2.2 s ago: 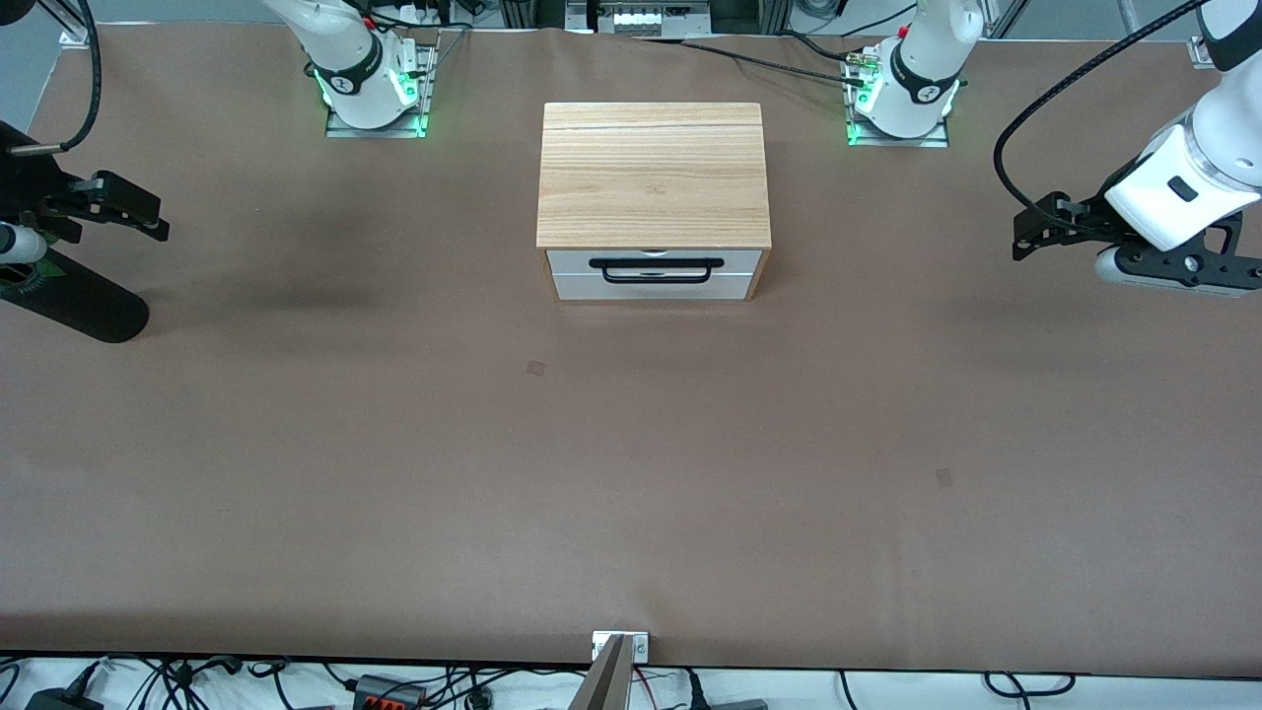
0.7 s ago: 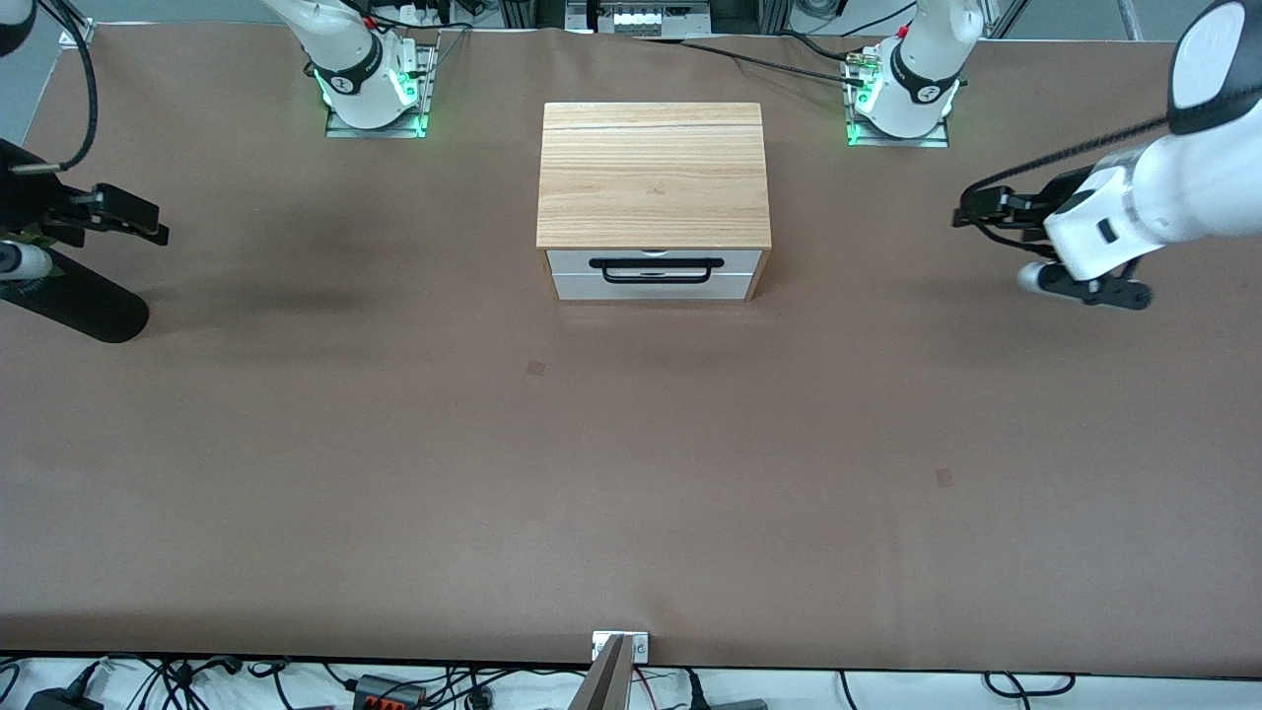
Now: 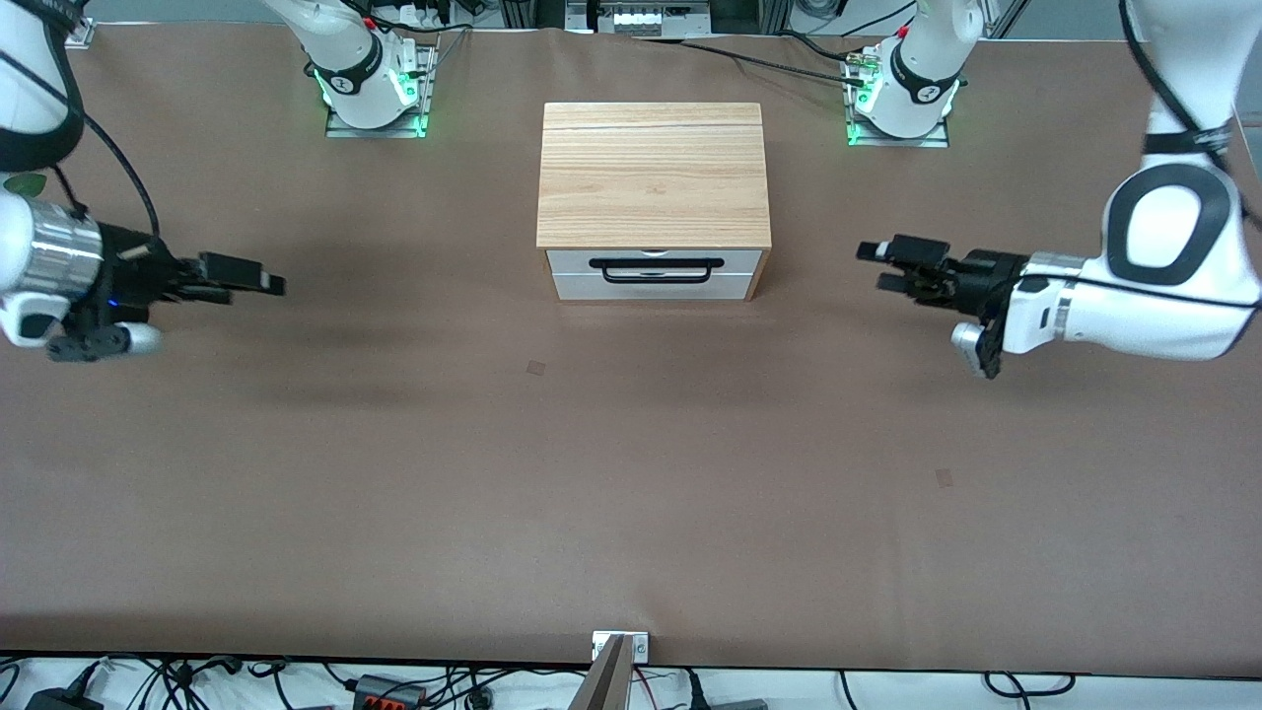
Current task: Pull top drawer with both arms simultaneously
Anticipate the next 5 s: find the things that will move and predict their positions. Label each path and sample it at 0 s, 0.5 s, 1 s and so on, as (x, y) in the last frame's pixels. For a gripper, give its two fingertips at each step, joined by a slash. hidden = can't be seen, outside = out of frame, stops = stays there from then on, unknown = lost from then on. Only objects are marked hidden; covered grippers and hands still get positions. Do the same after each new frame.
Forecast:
robot's left gripper: (859, 249)/(878, 278) (801, 270)/(802, 300) (722, 287)/(720, 313) (700, 276)/(698, 296) (692, 271)/(692, 285) (691, 270)/(690, 280) (691, 269)/(689, 277) (690, 269)/(689, 274) (690, 269)/(689, 274) (690, 270)/(689, 274) (690, 294)/(689, 298)
robot's right gripper: (230, 297)/(279, 288) (358, 357)/(389, 342) (477, 382)/(502, 362) (562, 349)/(569, 325) (604, 323)/(610, 300) (612, 301)/(615, 285) (615, 286)/(616, 274) (614, 279)/(615, 270) (614, 277)/(615, 272) (614, 278)/(615, 273) (613, 303)/(614, 297)

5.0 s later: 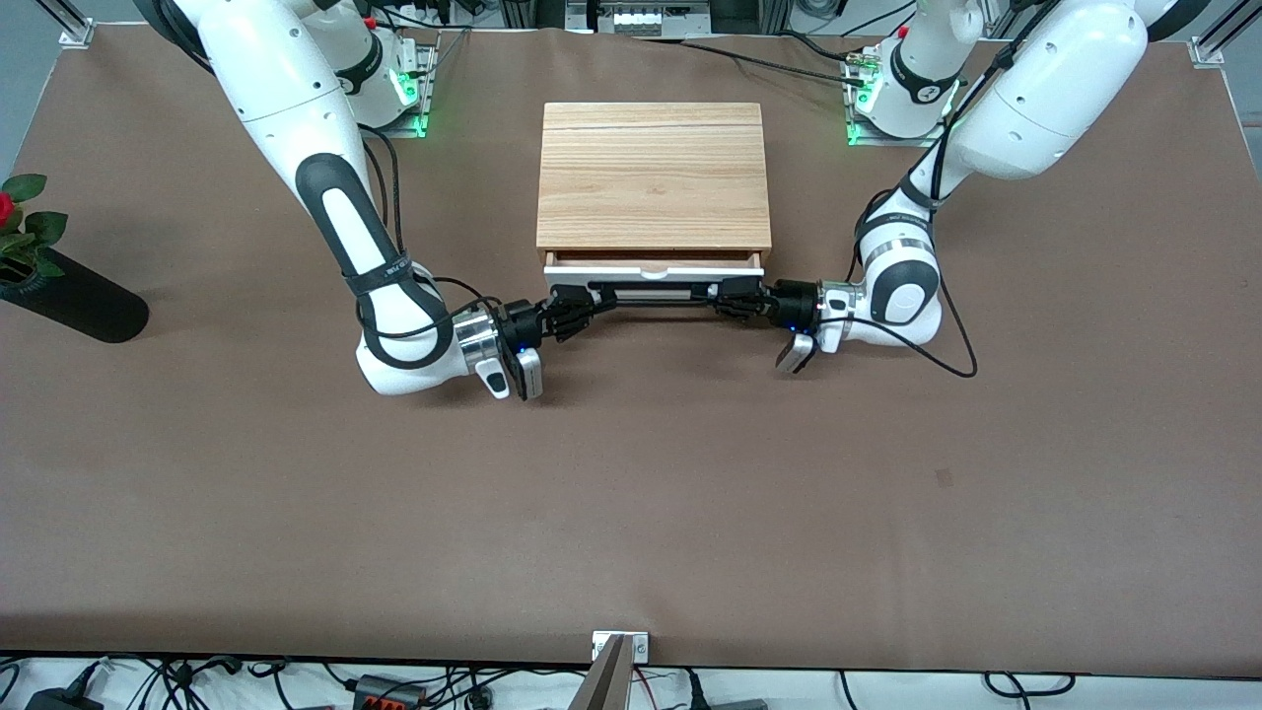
white-fronted wooden drawer with black handle: (655, 272) (656, 283) (656, 294) stops
robot's left gripper: (690, 292)/(689, 296) (695, 321)/(693, 325) (697, 334)/(696, 338) (708, 331)/(702, 346) (718, 335)/(710, 354) (779, 359)/(784, 382) (836, 342)/(868, 365) (915, 341)/(966, 362) (975, 288)/(1047, 297) (1041, 272)/(1124, 275) (1041, 259)/(1120, 264)
robot's right gripper: (613, 301)/(614, 295) (616, 333)/(618, 327) (617, 351)/(619, 344) (612, 364)/(616, 345) (586, 389)/(591, 367) (494, 428)/(505, 420) (300, 411)/(314, 415) (155, 389)/(168, 400) (129, 385)/(194, 391) (72, 330)/(141, 336) (55, 278)/(135, 283)

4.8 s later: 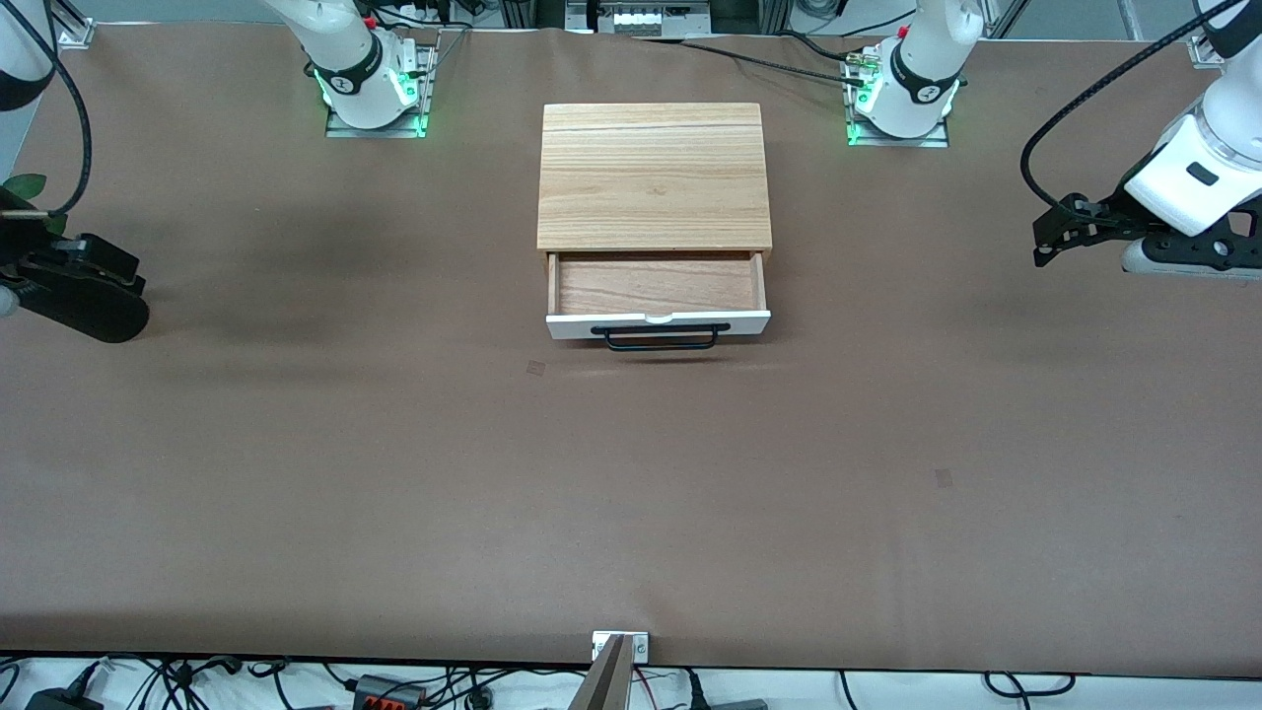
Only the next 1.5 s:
robot's right gripper: (58, 283)/(136, 289) (62, 264)/(142, 268) (48, 257)/(129, 260) (42, 253)/(125, 256)

